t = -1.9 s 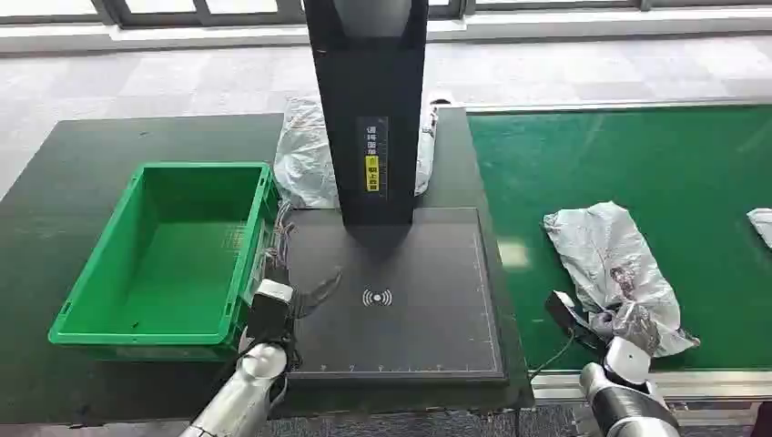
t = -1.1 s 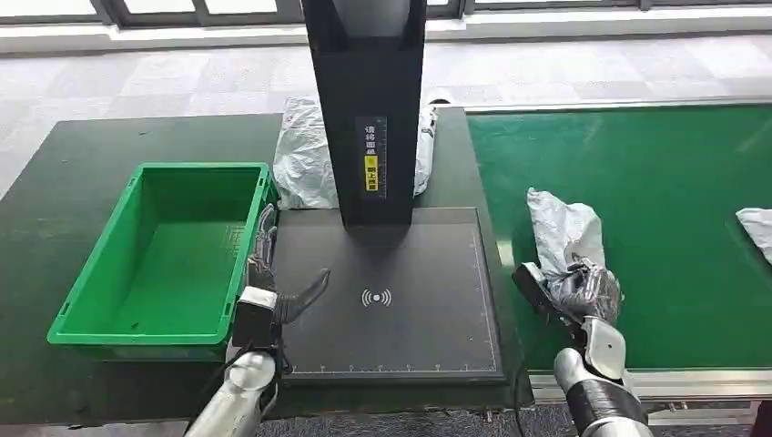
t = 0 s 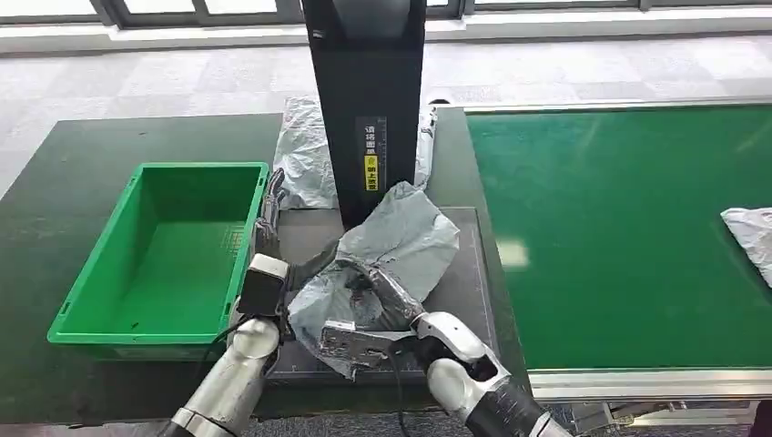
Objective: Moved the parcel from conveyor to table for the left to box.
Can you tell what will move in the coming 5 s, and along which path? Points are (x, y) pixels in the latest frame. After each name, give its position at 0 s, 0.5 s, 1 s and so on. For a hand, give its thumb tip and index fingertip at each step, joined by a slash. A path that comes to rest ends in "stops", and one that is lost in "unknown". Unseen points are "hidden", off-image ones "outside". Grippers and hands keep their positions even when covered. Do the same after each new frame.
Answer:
crumpled grey plastic parcel: (376, 275) (376, 287) (376, 287) (368, 261) (360, 235) (306, 218) (186, 212) (146, 219) (160, 233) (170, 244) (172, 251)
long white parcel with red print: (759, 244) (756, 249) (755, 255) (754, 261) (752, 267) (750, 272) (745, 277) (740, 280) (735, 282) (730, 284) (725, 284)
left robot hand: (339, 241)/(281, 170) (332, 252)/(274, 181) (341, 278)/(334, 218) (340, 249)/(331, 202) (338, 220)/(328, 185) (296, 204)/(284, 177) (195, 207)/(181, 183) (142, 198)/(106, 173) (120, 182)/(49, 154) (138, 181)/(53, 145) (216, 203)/(148, 150)
right robot hand: (353, 287)/(339, 260) (357, 287)/(373, 194) (410, 234)/(473, 151) (427, 234)/(491, 161) (444, 233)/(510, 170) (458, 231)/(525, 176) (470, 225)/(533, 176) (474, 223)/(532, 176) (471, 222)/(523, 175) (467, 220)/(509, 174) (463, 217)/(488, 172)

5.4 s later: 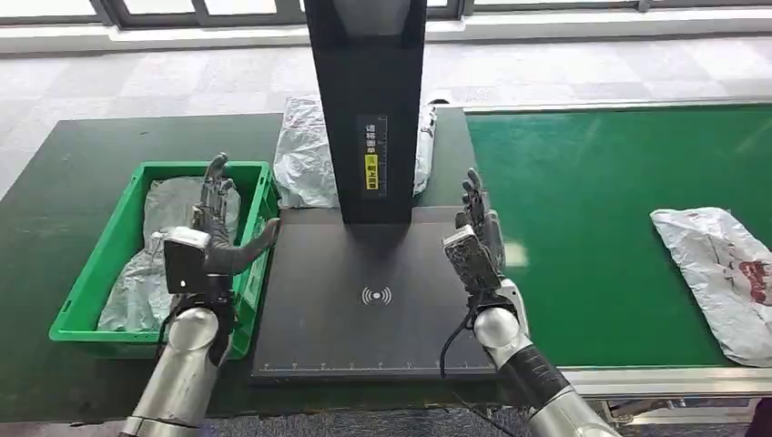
long white parcel with red print: (721, 285) (716, 285) (710, 286) (704, 286) (696, 286) (691, 286) (686, 286) (680, 286) (674, 286) (668, 286) (661, 286)
left robot hand: (277, 220)/(224, 155) (303, 202)/(247, 139) (329, 185)/(269, 123) (350, 177)/(288, 117) (345, 210)/(288, 148) (339, 226)/(283, 165) (338, 237)/(284, 175) (339, 248)/(285, 183) (339, 258)/(287, 192) stops
right robot hand: (460, 215)/(470, 170) (439, 220)/(465, 168) (419, 224)/(460, 166) (408, 226)/(465, 165) (422, 229)/(486, 171) (438, 229)/(505, 173) (476, 246)/(546, 195) (519, 268)/(593, 222) (562, 290)/(639, 250) (572, 294)/(650, 255) (582, 298)/(661, 261)

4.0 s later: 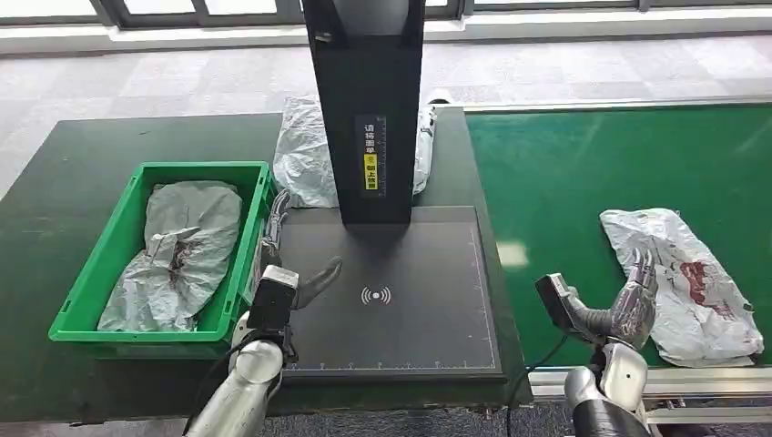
long white parcel with red print: (674, 286) (668, 286) (661, 286) (655, 286) (649, 286) (642, 286) (635, 286) (624, 282) (600, 266) (468, 229) (408, 232)
wide white parcel with red and black print: hidden hidden hidden (769, 223) (767, 232) (765, 238) (764, 243) (762, 249) (761, 256) (759, 263) (757, 270)
left robot hand: (339, 258)/(287, 192) (341, 257)/(289, 191) (343, 256)/(291, 190) (345, 255)/(292, 190) (348, 256)/(295, 189) (348, 254)/(296, 188) (346, 253)/(294, 188) (342, 253)/(290, 189) (337, 257)/(285, 190) (338, 252)/(287, 183) (343, 247)/(296, 176)
right robot hand: (562, 290)/(639, 250) (572, 294)/(650, 255) (582, 298)/(661, 261) (591, 302)/(669, 266) (594, 306)/(666, 269) (598, 316)/(663, 279) (603, 328)/(649, 297) (602, 333)/(629, 313) (581, 309)/(607, 289) (480, 260)/(497, 239) (399, 278)/(416, 252)

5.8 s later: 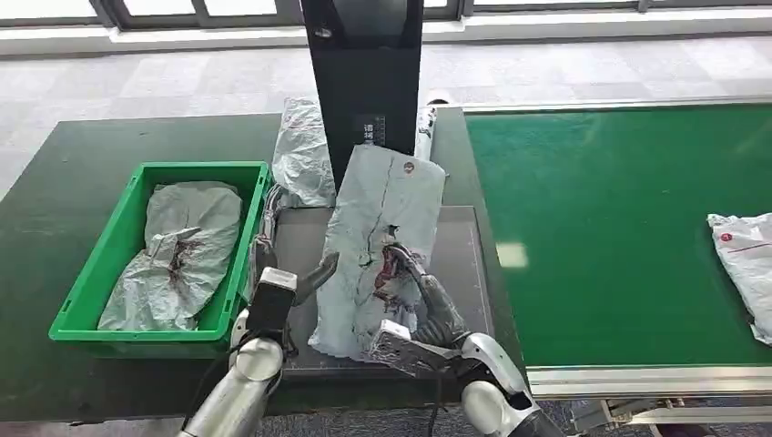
long white parcel with red print: (376, 256) (376, 298) (381, 309) (379, 309) (309, 282) (239, 256) (169, 229) stops
wide white parcel with red and black print: (755, 276) (753, 279) (750, 281) (747, 284) (743, 283) (739, 282) (736, 281) (731, 281) (727, 281) (723, 281) (718, 281)
left robot hand: (335, 254)/(277, 187) (341, 269)/(288, 200) (372, 309)/(368, 257) (386, 302)/(378, 273) (314, 272)/(299, 245) (241, 243)/(221, 216) (169, 214)/(142, 188) (183, 212)/(157, 190) (252, 210)/(218, 168) (322, 208)/(279, 146) (367, 210)/(320, 139)
right robot hand: (392, 302)/(391, 246) (415, 281)/(466, 197) (428, 257)/(479, 177) (442, 266)/(497, 190) (453, 265)/(509, 194) (464, 264)/(521, 198) (475, 263)/(533, 202) (475, 263)/(531, 204) (475, 256)/(536, 197) (475, 248)/(542, 190) (485, 248)/(556, 192)

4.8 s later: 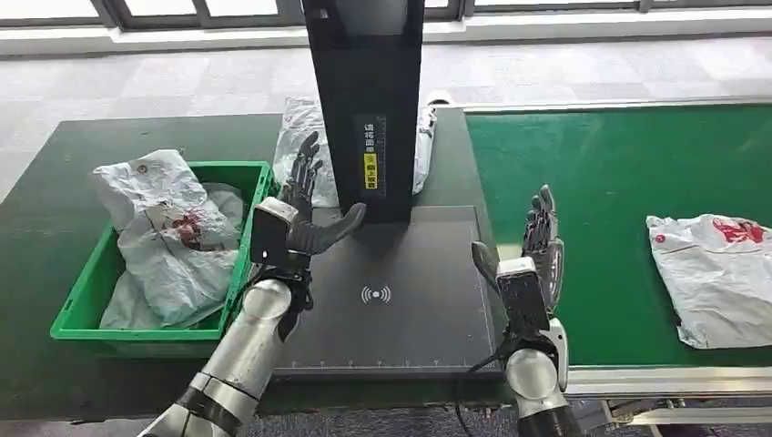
wide white parcel with red and black print: (720, 281) (716, 281) (711, 281) (707, 281) (702, 281) (698, 281) (694, 281) (689, 281) (684, 283) (680, 286) (580, 257)
left robot hand: (363, 206)/(316, 133) (372, 216)/(326, 147) (382, 227)/(336, 162) (391, 237)/(346, 176) (369, 244)/(321, 183) (347, 252)/(296, 190) (332, 252)/(278, 191) (325, 249)/(268, 189) (321, 246)/(263, 187) (318, 244)/(262, 185) (299, 247)/(237, 189)
right robot hand: (475, 244)/(545, 186) (500, 255)/(573, 200) (525, 266)/(600, 214) (550, 278)/(627, 228) (573, 293)/(646, 249) (596, 308)/(664, 269) (606, 310)/(672, 274) (606, 309)/(670, 271) (610, 317)/(664, 284) (622, 331)/(656, 313) (552, 272)/(576, 238)

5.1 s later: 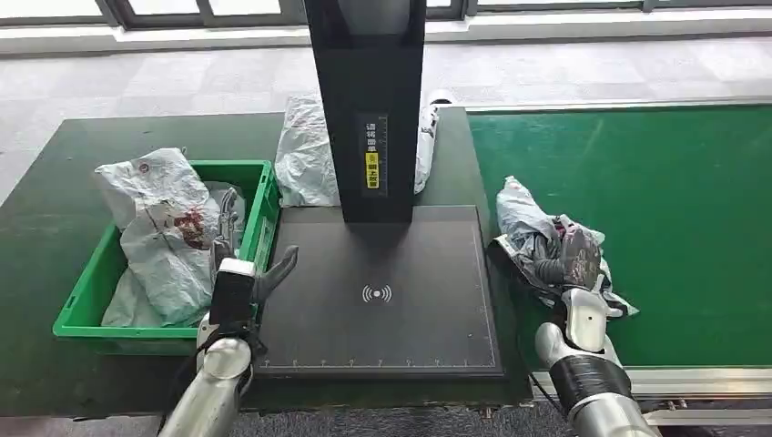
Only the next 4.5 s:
wide white parcel with red and black print: (560, 251) (548, 245) (475, 256) (379, 282) (313, 308) (312, 312) (314, 320) (317, 330) (317, 339) (290, 193)
left robot hand: (296, 247)/(232, 190) (294, 247)/(230, 191) (317, 246)/(257, 182) (334, 244)/(277, 174) (333, 244)/(275, 174) (333, 248)/(276, 179) (333, 258)/(287, 198) (331, 277)/(315, 237) (330, 291)/(337, 268) (254, 167)/(241, 133)
right robot hand: (538, 261)/(560, 223) (529, 245)/(550, 218) (438, 281)/(455, 252) (346, 329)/(354, 293) (316, 349)/(324, 282) (338, 327)/(363, 223) (382, 304)/(426, 206) (453, 285)/(522, 201) (510, 272)/(600, 202) (532, 274)/(626, 212)

